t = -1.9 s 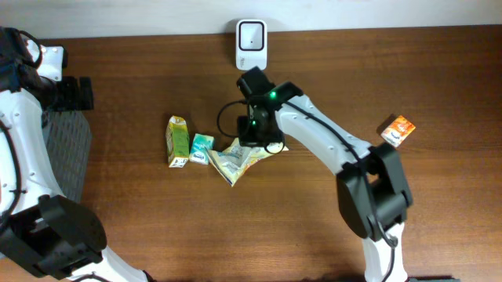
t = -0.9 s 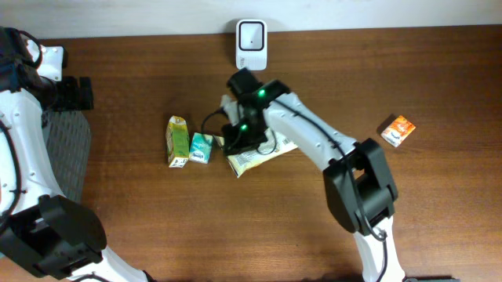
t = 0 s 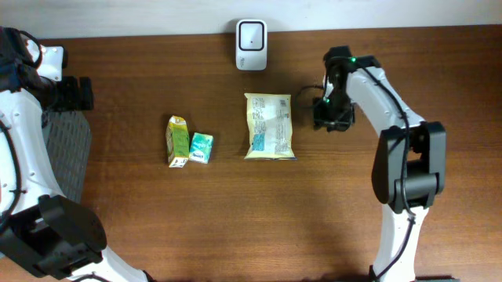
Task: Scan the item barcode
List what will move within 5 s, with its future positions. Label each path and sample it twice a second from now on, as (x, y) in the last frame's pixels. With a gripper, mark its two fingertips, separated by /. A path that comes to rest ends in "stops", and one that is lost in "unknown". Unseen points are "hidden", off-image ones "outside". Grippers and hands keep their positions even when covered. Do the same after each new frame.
pale yellow snack bag: (270, 127) (275, 121) (283, 112) (283, 112) (264, 113) (266, 97) (271, 86) hidden (273, 15) (263, 19) (289, 28)
right gripper: (320, 128)/(325, 126) (279, 118)/(282, 113) (307, 135)/(311, 128) (300, 109)/(305, 111) (275, 110)/(279, 112) (281, 91)/(283, 93) (281, 50)/(283, 51) (268, 6)/(272, 5) (270, 17)/(275, 17) (261, 20)/(265, 20) (290, 28)/(294, 29)

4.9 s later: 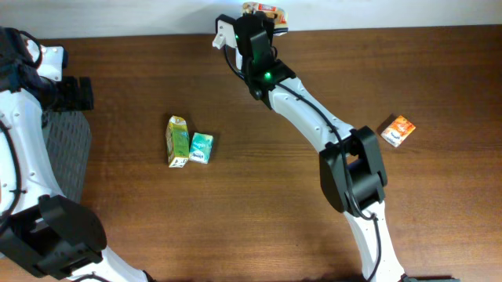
pale yellow snack bag: (265, 19) (386, 66) (387, 118) stops
small teal tissue pack: (202, 148) (202, 148) (202, 148) (202, 148) (202, 148) (202, 148) (202, 148) (205, 152) (223, 137) (226, 138) (227, 141)
right gripper: (262, 20)/(267, 20) (400, 59)/(402, 63) (402, 109)/(405, 111) (323, 85)/(328, 87) (244, 104)/(249, 107) (209, 146)/(213, 150) (209, 136)/(212, 139) (213, 141)/(215, 143) (232, 127)/(235, 129) (237, 128)/(240, 130) (239, 130)/(242, 133)

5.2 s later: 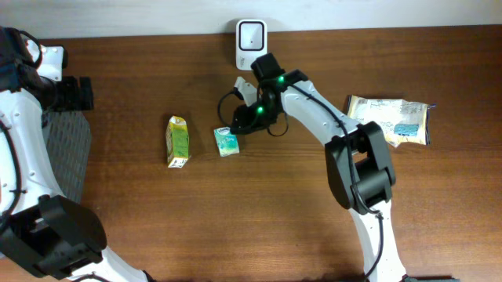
small teal tissue pack: (227, 141) (222, 146) (222, 146) (221, 146) (225, 133) (252, 119) (278, 114) (278, 113) (275, 113) (272, 118) (266, 124)
right gripper: (231, 130)/(235, 132) (246, 125)/(249, 128) (230, 133)/(235, 137) (224, 139)/(228, 143) (230, 127)/(233, 130) (264, 99)/(266, 101) (293, 90)/(295, 93) (284, 112)/(288, 115) (279, 115)/(283, 118) (279, 111)/(283, 114) (267, 118)/(270, 121)

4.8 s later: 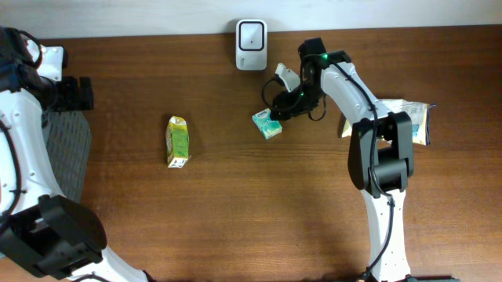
small teal tissue pack: (267, 124) (265, 125) (263, 77) (257, 43) hidden hidden hidden (334, 127) stops
green and yellow packet: (178, 142) (178, 142) (178, 142) (178, 142) (178, 142) (178, 142) (178, 142) (178, 142) (178, 142) (190, 139) (211, 135)
right gripper: (271, 116)/(274, 118) (263, 121)/(266, 124) (262, 73)/(264, 76) (256, 39)/(258, 42) (259, 32)/(262, 33) (267, 25)/(271, 25) (269, 46)/(272, 48) (310, 89)/(317, 92) (232, 130)/(243, 132) (179, 131)/(188, 133) (203, 112)/(211, 115)

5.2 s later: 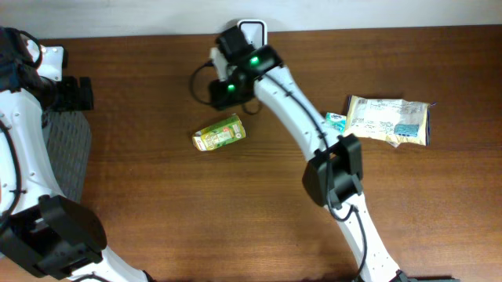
green and yellow packet: (219, 133) (239, 131) (252, 129) (248, 134) (241, 142) (238, 150) (256, 145) (254, 145) (249, 141) (245, 130) (243, 125)
right gripper: (213, 104)/(220, 107) (223, 128)/(231, 131) (249, 139)/(256, 138) (247, 147)/(255, 146) (247, 144)/(253, 147) (251, 140)/(255, 144) (257, 137)/(263, 139) (248, 153)/(257, 153) (245, 151)/(254, 151) (245, 138)/(255, 140) (246, 131)/(255, 134)

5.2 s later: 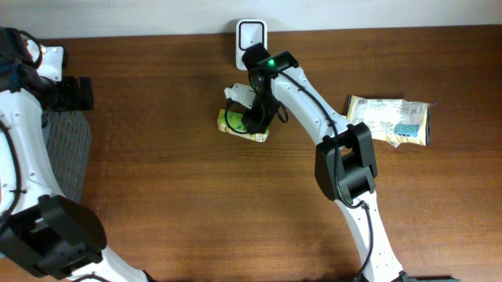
green and yellow packet: (243, 125) (217, 136) (226, 138) (226, 138) (224, 138) (219, 139) (250, 84) hidden hidden (267, 14) (267, 14)
right gripper: (247, 129)/(256, 132) (224, 143)/(228, 145) (245, 136)/(250, 138) (227, 149)/(236, 150) (228, 153)/(236, 155) (227, 150)/(232, 152) (251, 100)/(255, 104) (265, 3)/(270, 3) (266, 9)/(271, 10) (267, 16)/(272, 17) (267, 16)/(272, 17)

